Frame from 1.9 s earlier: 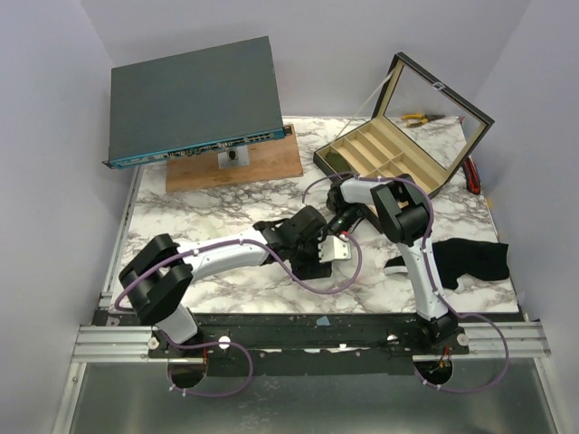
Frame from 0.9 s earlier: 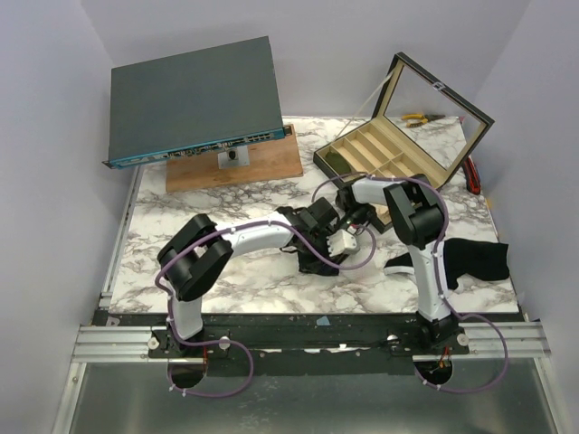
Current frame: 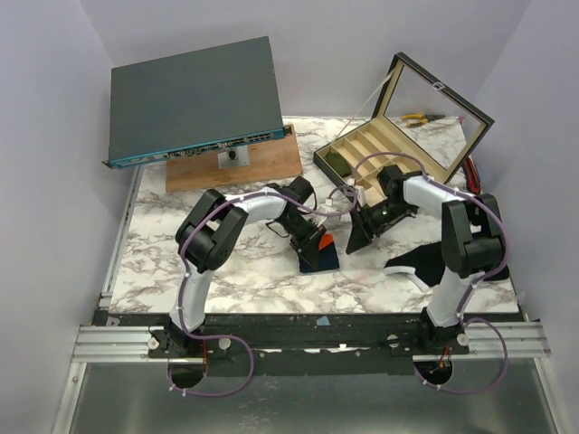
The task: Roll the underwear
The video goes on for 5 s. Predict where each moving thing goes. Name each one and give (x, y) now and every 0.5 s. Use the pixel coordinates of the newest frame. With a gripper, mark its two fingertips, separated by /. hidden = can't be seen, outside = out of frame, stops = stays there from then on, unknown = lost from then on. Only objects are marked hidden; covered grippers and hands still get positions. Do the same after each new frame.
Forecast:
navy underwear with orange waistband: (318, 255) (315, 253) (313, 252) (312, 252) (311, 252) (307, 256) (307, 257) (307, 254) hidden hidden (319, 258)
robot's left gripper: (315, 265)/(316, 266) (313, 262)/(314, 262) (313, 263)/(314, 262) (313, 263)/(314, 263) (311, 262)/(312, 261) (294, 258)/(305, 259) (269, 248)/(281, 251) (254, 241)/(267, 255) (292, 238)/(297, 268) (307, 242)/(308, 271) (311, 264)/(311, 268)
robot's right gripper: (347, 251)/(351, 246) (334, 259)/(339, 241) (325, 264)/(326, 242) (324, 267)/(323, 247) (319, 259)/(319, 258) (314, 266)/(314, 264) (316, 271)/(316, 269) (313, 264)/(313, 263) (314, 265)/(315, 265) (318, 270)/(318, 270) (322, 269)/(322, 269)

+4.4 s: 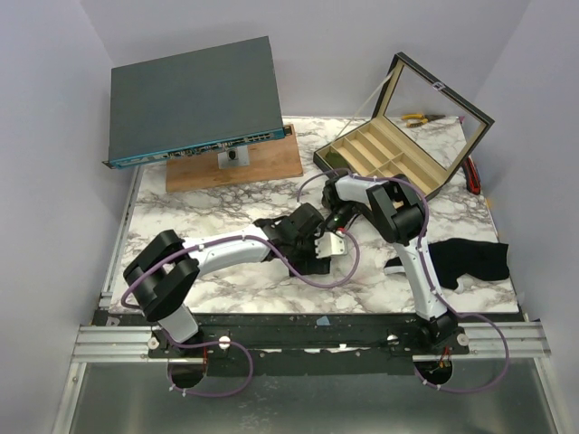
navy underwear with orange waistband: hidden hidden (320, 257) (320, 256) (320, 254) (318, 256) (316, 257) (313, 259) (309, 259) (300, 259) (296, 259)
robot's left gripper: (304, 239)/(306, 269) (310, 259)/(310, 272) (319, 263)/(319, 267) (320, 258)/(321, 261) (320, 258)/(321, 259) (318, 258)/(320, 258) (316, 261)/(318, 261) (316, 262)/(317, 261) (309, 262)/(316, 261) (292, 257)/(305, 259) (285, 255)/(298, 258)
robot's right gripper: (317, 269)/(318, 270) (320, 269)/(321, 270) (329, 265)/(333, 265) (339, 250)/(345, 245) (342, 245)/(349, 235) (329, 262)/(334, 242) (330, 265)/(330, 241) (324, 263)/(324, 252) (320, 261)/(320, 258) (313, 265)/(313, 261) (308, 264)/(308, 260)

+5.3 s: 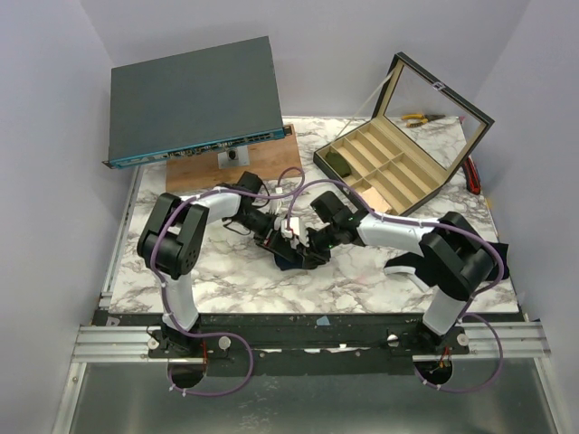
robot's left gripper: (281, 253)/(293, 257) (275, 233)/(285, 242) (250, 237)/(264, 254) (271, 237)/(279, 268) (289, 246)/(290, 278) (293, 247)/(293, 279) (302, 252)/(298, 283) (307, 263)/(302, 284) (312, 265)/(307, 289) (317, 276)/(316, 279) (324, 272)/(323, 278)
robot's right gripper: (305, 265)/(305, 261) (307, 271)/(307, 268) (306, 270)/(307, 267) (306, 270)/(306, 268) (307, 276)/(307, 274) (314, 282)/(314, 281) (317, 282)/(318, 281) (319, 282)/(319, 281) (325, 282)/(326, 281) (331, 283)/(332, 282) (337, 276)/(341, 271)

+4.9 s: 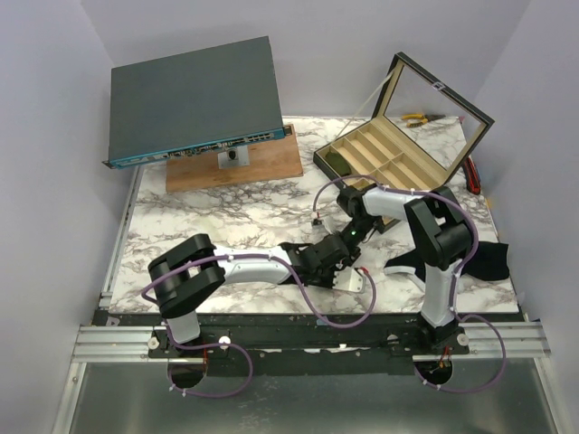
navy underwear with orange waistband: hidden (327, 277) (327, 271) (327, 265) (327, 258) (328, 254) (329, 252) (329, 253) (330, 256) stops
robot's left gripper: (322, 273)/(321, 278) (321, 273)/(319, 279) (306, 268)/(305, 274) (314, 259)/(313, 265) (313, 254)/(312, 260) (315, 249)/(314, 256) (317, 246)/(316, 253) (316, 250)/(314, 256) stops
robot's right gripper: (335, 280)/(338, 276) (342, 267)/(348, 259) (337, 242)/(341, 236) (334, 245)/(335, 242) (333, 249)/(332, 247) (327, 260)/(326, 258) stops

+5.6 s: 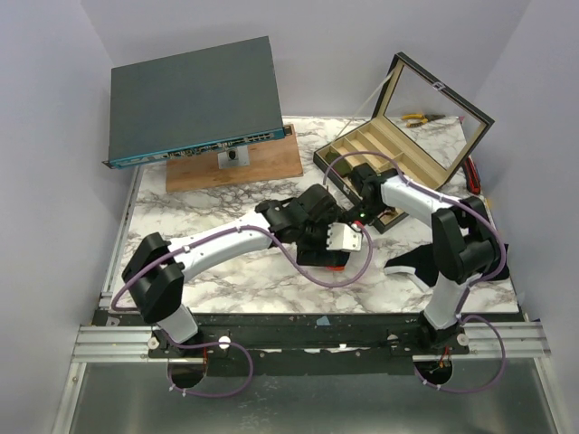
navy underwear with orange waistband: (333, 258) (367, 202) (390, 176) hidden hidden hidden hidden hidden hidden (355, 156) (355, 156)
robot's left gripper: (321, 226)/(317, 260) (306, 215)/(307, 251) (301, 213)/(304, 247) (298, 213)/(302, 247) (294, 211)/(300, 245) stops
robot's right gripper: (332, 256)/(334, 254) (374, 209)/(377, 206) (401, 178)/(406, 175) (402, 175)/(407, 172) (380, 159)/(385, 155) (361, 162)/(366, 158) (359, 159)/(363, 155) (356, 162)/(360, 159) (356, 163)/(360, 160) (353, 165)/(364, 157) (353, 163)/(364, 155)

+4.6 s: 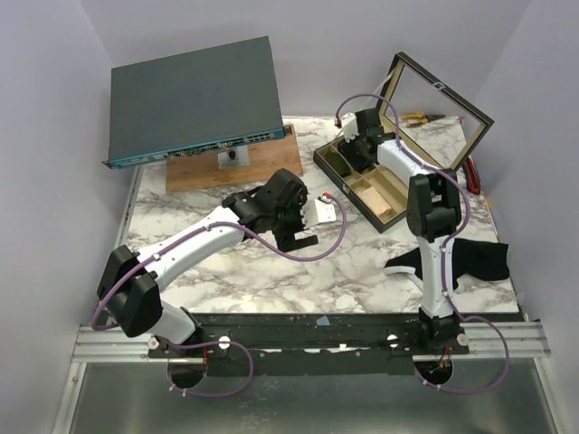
robot's left gripper: (292, 211)/(298, 244) (292, 211)/(298, 244) (292, 211)/(298, 244) (291, 212)/(298, 244) (291, 212)/(298, 245) (291, 212)/(297, 244) (291, 211)/(297, 244) (290, 211)/(297, 244) (279, 198)/(291, 230) (247, 177)/(271, 201) (206, 170)/(240, 186)
robot's right gripper: (353, 165)/(364, 157) (353, 163)/(364, 154) (353, 153)/(365, 145) (350, 154)/(357, 150) (349, 156)/(354, 153) (347, 157)/(354, 152) (345, 155)/(353, 151) (344, 148)/(352, 144) (350, 138)/(364, 132) (369, 136)/(397, 129) (389, 170)/(422, 166)

